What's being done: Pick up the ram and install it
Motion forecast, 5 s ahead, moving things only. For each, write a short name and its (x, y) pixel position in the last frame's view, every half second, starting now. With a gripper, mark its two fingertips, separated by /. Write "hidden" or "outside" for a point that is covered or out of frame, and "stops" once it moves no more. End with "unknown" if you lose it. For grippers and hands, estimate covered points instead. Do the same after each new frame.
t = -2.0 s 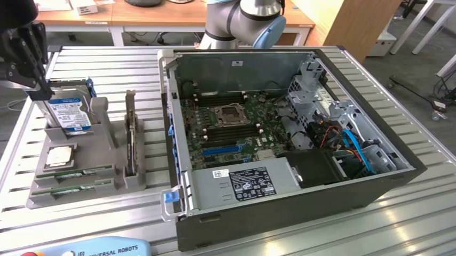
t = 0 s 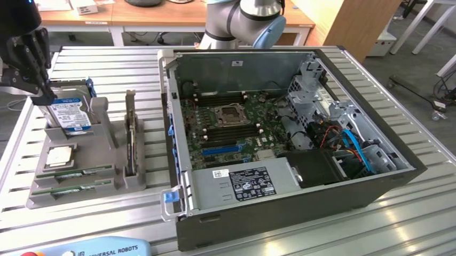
gripper: (46, 100)/(46, 102) (48, 97)/(44, 106) (49, 98)/(45, 107) (51, 102)/(47, 111) (53, 105)/(49, 114) (53, 106)/(49, 115) (52, 108)/(48, 117) (51, 112)/(47, 122) (49, 117)/(45, 126) (48, 120)/(44, 130) (47, 123)/(43, 133)

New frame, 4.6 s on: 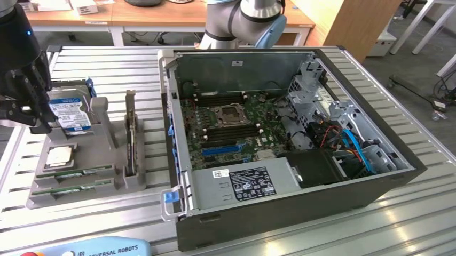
gripper: (48, 121)/(44, 131) (47, 124)/(42, 134) (46, 127)/(41, 137) (46, 127)/(41, 138) (46, 128)/(42, 139) (47, 130)/(43, 140) (49, 132)/(45, 142) (50, 134)/(46, 144) (51, 136)/(47, 146) stops

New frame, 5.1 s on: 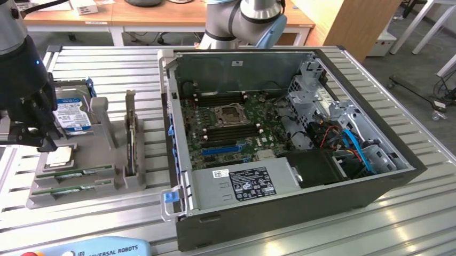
gripper: (53, 139)/(49, 149) (53, 140)/(49, 151) (52, 141)/(49, 151) (53, 141)/(49, 152) (52, 144)/(48, 155) (52, 147)/(48, 158) (53, 150)/(49, 161) (54, 153)/(51, 164) (55, 155)/(52, 166) (68, 154)/(65, 164) (71, 154)/(68, 164)

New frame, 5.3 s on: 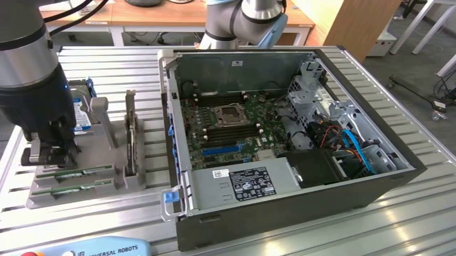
gripper: (71, 154)/(69, 164) (73, 157)/(70, 167) (75, 160)/(72, 170) (76, 163)/(74, 173) (78, 165)/(76, 176) stops

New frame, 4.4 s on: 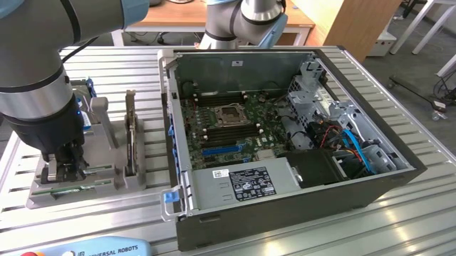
gripper: (80, 169)/(78, 179) (80, 168)/(78, 178) (81, 168)/(79, 178) (82, 170)/(80, 180) (82, 170)/(80, 180) (82, 171)/(81, 181) (83, 173)/(81, 183) (84, 175)/(82, 185) stops

